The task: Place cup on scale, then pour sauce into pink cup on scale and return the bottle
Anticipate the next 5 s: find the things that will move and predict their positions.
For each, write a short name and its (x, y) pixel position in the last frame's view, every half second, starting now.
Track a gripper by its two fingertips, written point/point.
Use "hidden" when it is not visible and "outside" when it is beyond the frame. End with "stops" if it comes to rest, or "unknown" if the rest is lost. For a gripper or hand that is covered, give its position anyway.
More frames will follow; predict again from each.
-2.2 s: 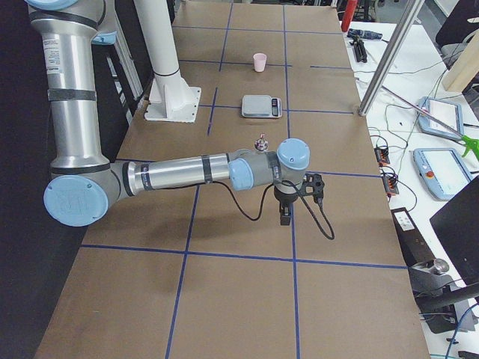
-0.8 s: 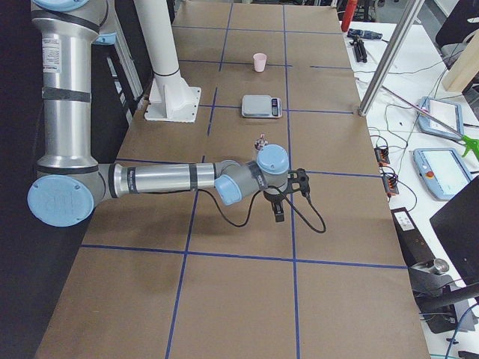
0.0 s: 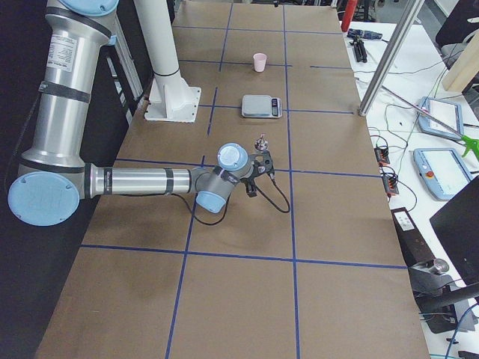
pink cup: (260, 62) (260, 62) (260, 62) (260, 62) (260, 63) (263, 67) (265, 72) (262, 83) (259, 93) (258, 96) (258, 96)
robot's left gripper: (281, 8)/(276, 13) (273, 34)/(270, 40) (267, 46)/(265, 52) (264, 51)/(262, 57) (264, 55)/(262, 61) (264, 59)/(263, 60) (265, 69)/(265, 69) (260, 86)/(260, 86) (259, 90)/(259, 90) (260, 92)/(260, 93) (258, 80)/(258, 84)

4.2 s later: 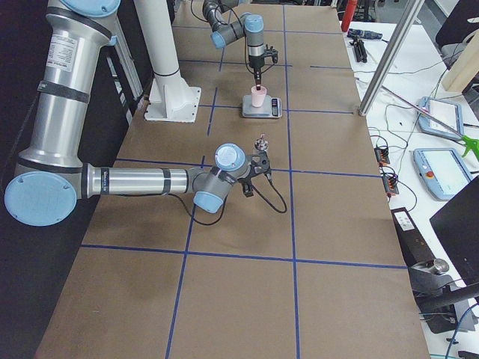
robot's left gripper: (259, 91)/(259, 91) (260, 89)/(260, 92) (257, 73)/(257, 76) (263, 64)/(263, 67) (276, 52)/(275, 57) (280, 52)/(279, 57) stops
robot's right gripper: (246, 169)/(251, 190) (246, 168)/(251, 190) (243, 154)/(245, 174) (238, 143)/(241, 161) (244, 143)/(244, 159) (250, 146)/(248, 163) (254, 147)/(252, 164) (255, 150)/(253, 166) (256, 152)/(255, 168) (261, 153)/(260, 168) (263, 155)/(262, 170)

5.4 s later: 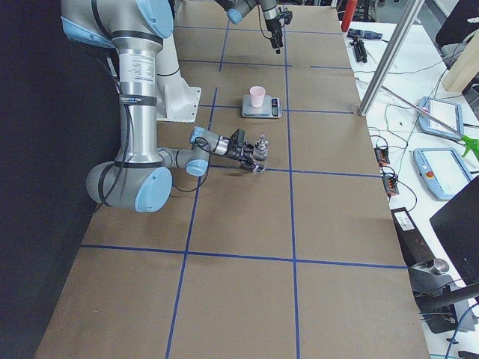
clear glass sauce bottle with metal spout: (260, 156) (264, 144) (267, 133) (267, 125) (267, 116) (267, 108) (267, 103) (266, 104) (264, 105) stops
robot's right gripper: (265, 157)/(264, 168) (268, 150)/(268, 160) (272, 137)/(273, 146) (271, 129)/(272, 136) (269, 118)/(270, 124) (267, 112)/(269, 119) (269, 108)/(269, 116) (268, 112)/(268, 119) (266, 117)/(268, 119) (264, 117)/(267, 114) (263, 115)/(267, 110)

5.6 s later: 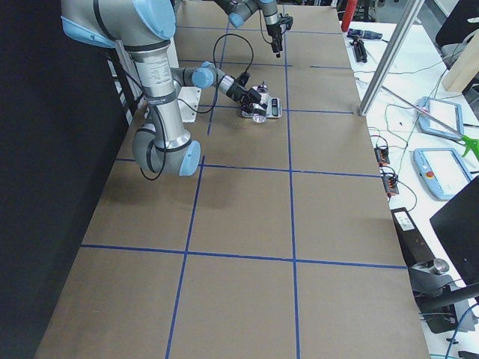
robot's right gripper: (262, 116)/(267, 108) (262, 115)/(268, 107) (262, 115)/(268, 105) (262, 115)/(268, 105) (262, 116)/(268, 106) (262, 115)/(268, 105) (262, 113)/(268, 103) (262, 113)/(269, 102) (263, 112)/(269, 101) (264, 111)/(270, 99) (265, 109)/(271, 97)

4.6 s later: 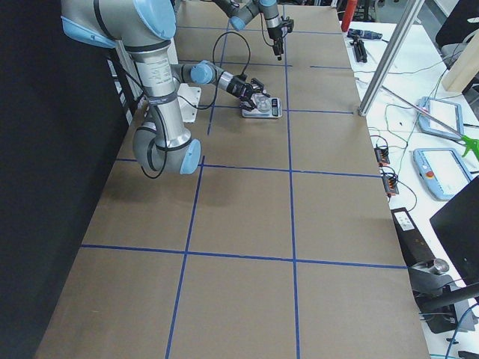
clear glass sauce bottle with metal spout: (261, 101) (262, 99) (261, 97) (260, 95) (259, 96) (258, 101) (257, 107) (257, 112) (259, 120) (260, 131) (261, 141)
robot's right gripper: (264, 110)/(271, 99) (265, 108)/(271, 97) (265, 108)/(271, 97) (263, 109)/(269, 100) (261, 107)/(266, 102) (259, 109)/(262, 110) (259, 114)/(260, 120) (261, 117)/(260, 126) (265, 127)/(265, 136) (266, 136)/(265, 146) (266, 143)/(265, 153)

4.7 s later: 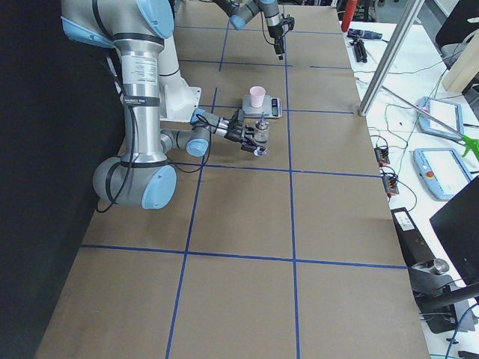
clear glass sauce bottle with metal spout: (261, 137) (260, 145) (259, 149) stops
robot's left gripper: (284, 56)/(282, 61) (283, 56)/(282, 61) (284, 56)/(282, 61) (284, 55)/(282, 61) (284, 55)/(282, 61) (284, 55)/(282, 61) (284, 55)/(282, 61) (284, 55)/(282, 61) (283, 55)/(282, 61) (283, 55)/(282, 61) (271, 61)/(271, 66)
robot's right gripper: (266, 140)/(266, 149) (266, 147)/(265, 157) (264, 152)/(264, 163) (264, 154)/(263, 165) (264, 155)/(263, 165) (263, 154)/(262, 164) (261, 153)/(260, 164) (258, 151)/(257, 166) (250, 153)/(250, 167) (238, 154)/(239, 170) (230, 165)/(232, 182)

